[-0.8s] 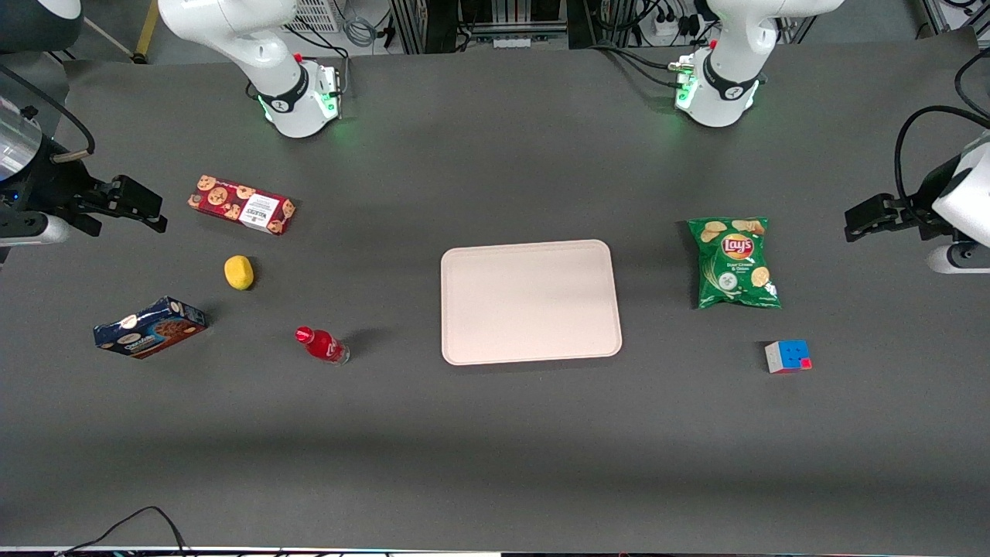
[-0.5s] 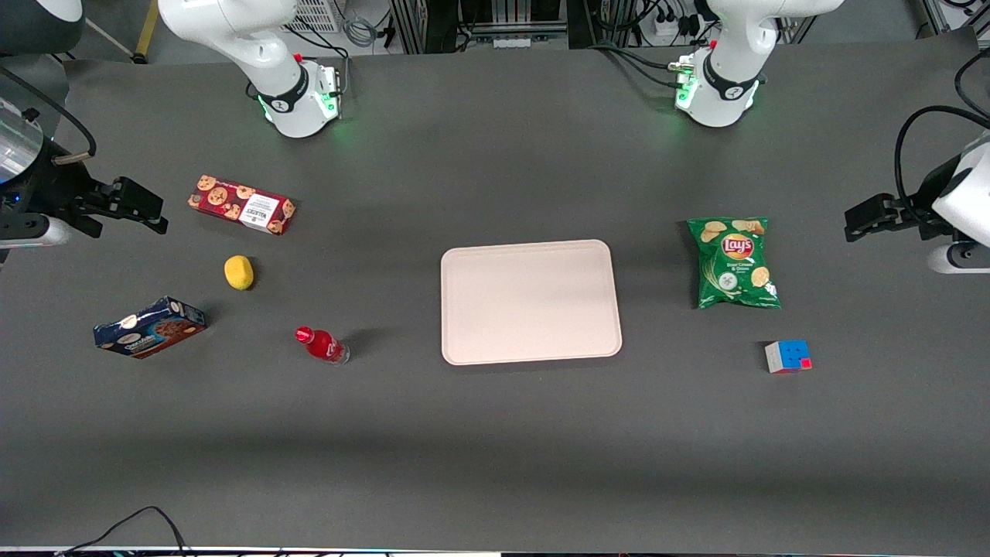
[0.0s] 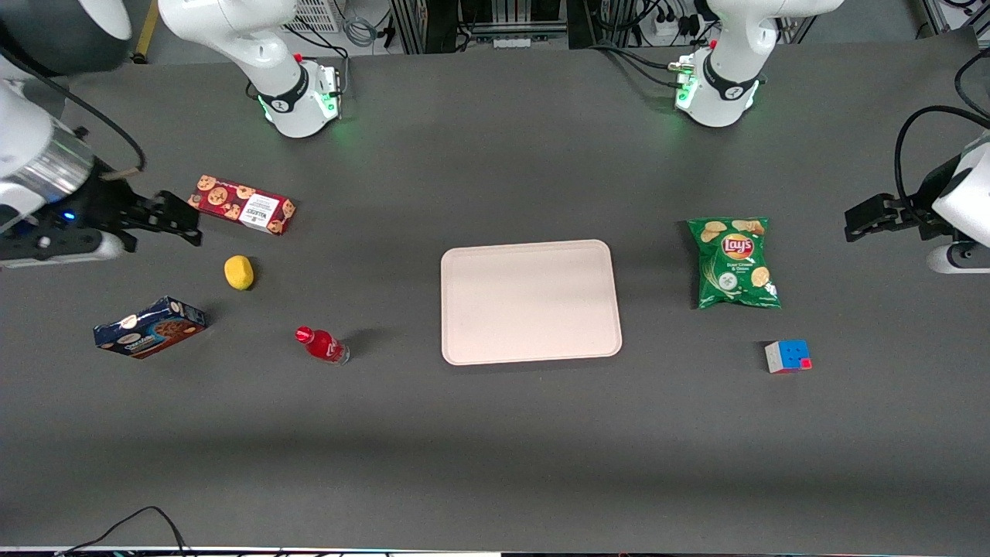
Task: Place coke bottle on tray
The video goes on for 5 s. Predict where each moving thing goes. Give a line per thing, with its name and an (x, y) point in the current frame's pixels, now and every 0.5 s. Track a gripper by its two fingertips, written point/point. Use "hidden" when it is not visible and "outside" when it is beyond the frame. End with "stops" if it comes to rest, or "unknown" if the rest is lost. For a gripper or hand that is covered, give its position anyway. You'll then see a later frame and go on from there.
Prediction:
red coke bottle: (323, 345) (323, 345) (323, 345) (323, 345) (322, 340) (317, 324) (313, 307) (348, 294) (414, 283) (465, 280) (468, 294)
gripper: (138, 247)/(198, 241) (229, 312)/(282, 305) (269, 338)/(317, 331) (284, 339)/(329, 333) (295, 339)/(327, 335) (303, 341)/(320, 338) (291, 315)/(309, 312) (304, 247)/(326, 244) (414, 227)/(434, 226) (461, 273)/(479, 273) (456, 286)/(473, 286)

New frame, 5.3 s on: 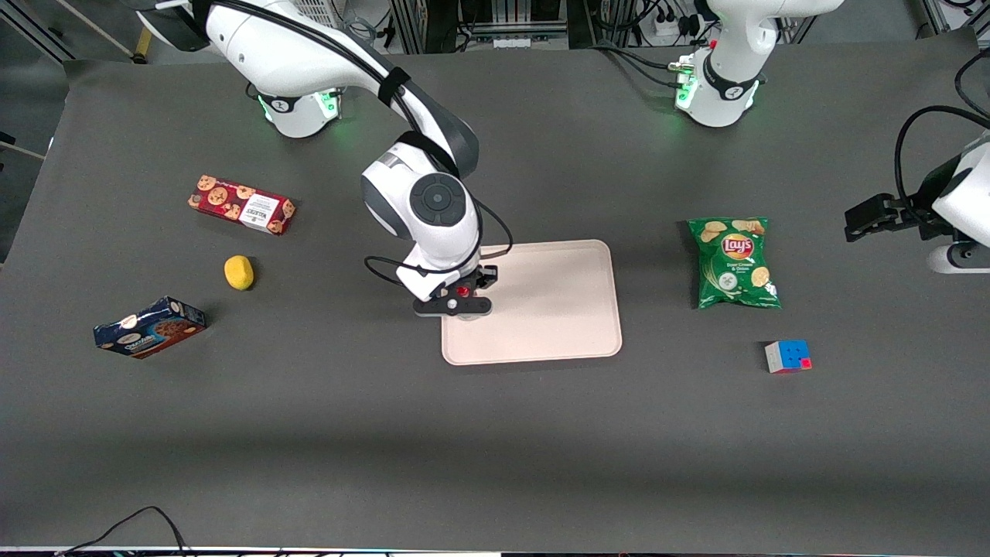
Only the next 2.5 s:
gripper: (455, 291)/(471, 291) (448, 295)/(481, 296) (358, 277)/(413, 282) (194, 257)/(254, 257) (134, 241)/(189, 240) (86, 227)/(143, 224)

